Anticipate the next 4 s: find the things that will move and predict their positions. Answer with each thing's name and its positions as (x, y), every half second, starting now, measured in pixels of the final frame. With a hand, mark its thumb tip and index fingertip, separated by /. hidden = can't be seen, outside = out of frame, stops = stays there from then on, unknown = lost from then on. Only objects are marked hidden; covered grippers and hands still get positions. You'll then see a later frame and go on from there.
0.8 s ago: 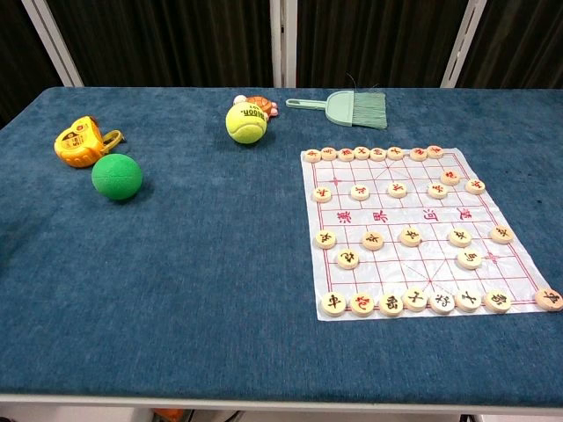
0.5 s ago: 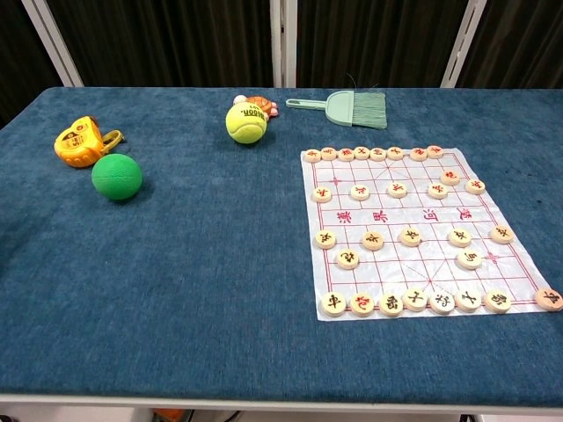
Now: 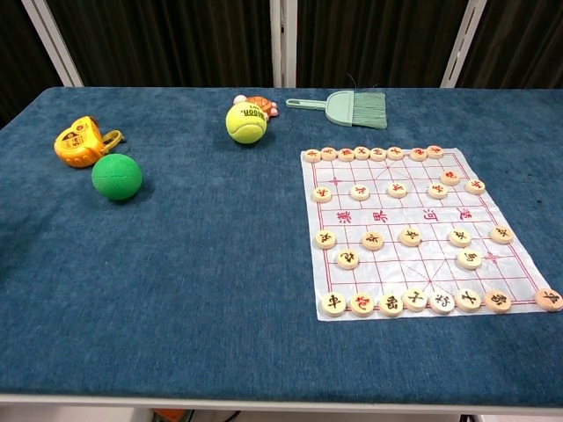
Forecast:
round wooden xiangqi piece with black chariot character: (333, 304) (333, 304) (333, 304) (333, 304) (334, 305) (338, 301) (350, 293) (366, 294) (369, 302)
five-fingered robot hand: outside (453, 302)/(396, 221) (390, 312)/(349, 260) (357, 317)/(324, 277) (349, 318)/(323, 288) (349, 313)/(328, 290) (360, 306)/(339, 282) (376, 306)/(355, 282) (379, 315)/(350, 284)

